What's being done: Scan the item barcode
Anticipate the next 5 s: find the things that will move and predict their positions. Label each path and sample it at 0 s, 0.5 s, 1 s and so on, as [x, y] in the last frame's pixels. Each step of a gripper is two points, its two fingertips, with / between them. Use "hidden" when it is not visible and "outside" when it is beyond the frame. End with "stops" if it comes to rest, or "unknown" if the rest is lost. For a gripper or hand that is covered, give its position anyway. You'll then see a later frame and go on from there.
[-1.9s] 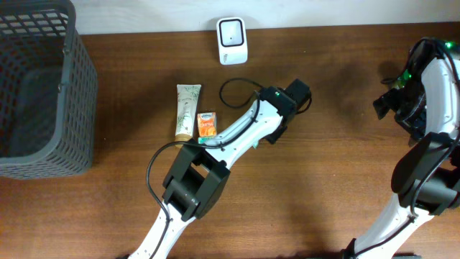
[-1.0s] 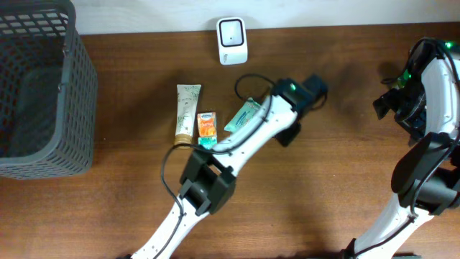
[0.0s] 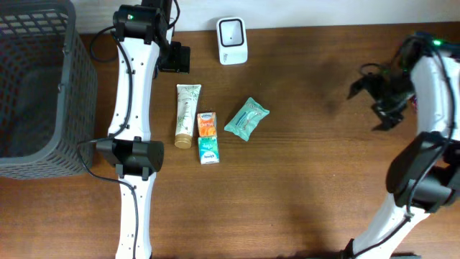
mint green wipes packet: [247, 119] [247, 119] [247, 119] [245, 113] [242, 106] [240, 90] [235, 55] [263, 47] [396, 87] [412, 145] [412, 145]
robot's right gripper: [348, 99]/[370, 127] [265, 97]/[297, 107] [245, 114]/[268, 128] [244, 122]/[244, 122] [235, 52]/[243, 55] [236, 107]/[248, 107] [230, 36]/[230, 36] [240, 43]/[241, 43] [423, 96]/[423, 96] [421, 107]/[429, 119] [258, 100]/[282, 104]

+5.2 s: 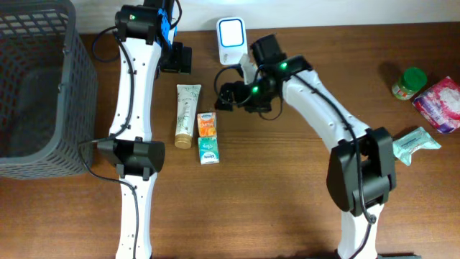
orange tissue pack: [207, 124] [207, 124] [218, 121] [242, 48] hidden [275, 65] [280, 80] [287, 99] [284, 100] hidden [242, 22]
robot's right gripper: [217, 106]/[244, 108] [200, 118]/[217, 122] [223, 121]/[223, 121] [266, 64]/[266, 63] [244, 25]/[244, 25] [289, 38]/[302, 44] [283, 68]/[283, 68] [290, 81]/[304, 79] [285, 98]/[288, 97] [256, 27]/[256, 27] [249, 21]/[249, 21]

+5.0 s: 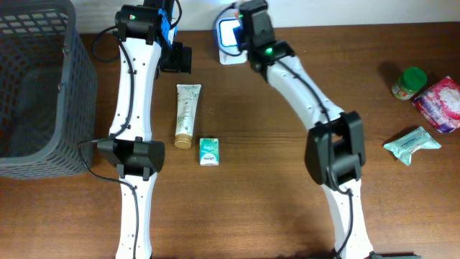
orange tissue pack: [242, 22] [393, 94] [413, 117] stops
teal tissue pack: [209, 152] [209, 152] [209, 152] [209, 152] [203, 153] [226, 153] hidden hidden hidden hidden hidden
robot's right gripper: [249, 21]/[249, 21] [426, 88]/[426, 88] [362, 78]/[383, 95] [216, 138]/[234, 140] [207, 160]/[207, 160] [231, 160]/[231, 160] [243, 22]/[243, 22] [241, 30]/[241, 29] [262, 29]/[262, 29] [415, 92]/[415, 92] [388, 87]/[397, 96]

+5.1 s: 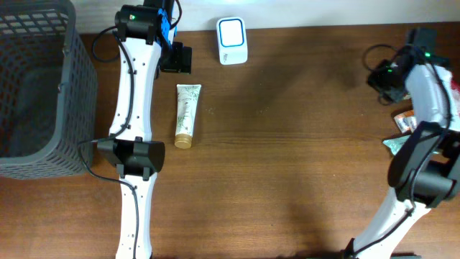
white tube with gold cap: [187, 115] [187, 115] [187, 115] [238, 121] [258, 124] [258, 124] [254, 107] [243, 38] [297, 53] [426, 107] [426, 114]
robot's left gripper: [149, 67]/[184, 69] [149, 67]/[184, 69] [177, 102]/[199, 101] [219, 128]/[228, 128] [189, 95]/[220, 92] [146, 94]/[178, 88] stops
robot's right gripper: [367, 82]/[376, 89] [268, 76]/[297, 85] [274, 76]/[304, 84] [274, 76]/[305, 84] [274, 76]/[305, 84] [244, 109]/[270, 122] [254, 124]/[256, 126] [232, 25]/[234, 25] [307, 32]/[308, 33] [427, 107]/[430, 110] [429, 90]/[449, 117]

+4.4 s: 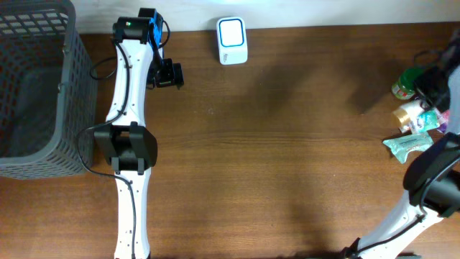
white tube with gold cap: [425, 106] [426, 112] [426, 117] stops
robot's left gripper: [146, 94]/[178, 88] [146, 94]/[178, 88] [146, 94]/[178, 88] [146, 94]/[178, 88] [146, 94]/[178, 88] [146, 94]/[178, 88] [146, 94]/[178, 88] [146, 94]/[178, 88] [146, 94]/[178, 88] [146, 94]/[178, 88] [169, 106]/[201, 103]
robot's right gripper: [422, 99]/[425, 101] [420, 101]/[434, 118] [386, 134]/[417, 167] [341, 181]/[373, 208] [310, 150]/[345, 159] [335, 151]/[371, 154] [343, 148]/[380, 150] [336, 155]/[374, 156] stops

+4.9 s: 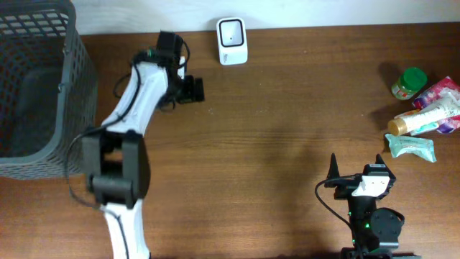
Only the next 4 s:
robot's left gripper: [169, 103]/[200, 99] [132, 133]/[171, 130] [127, 150]/[166, 149] [107, 162]/[145, 156] [110, 167]/[149, 163] stops

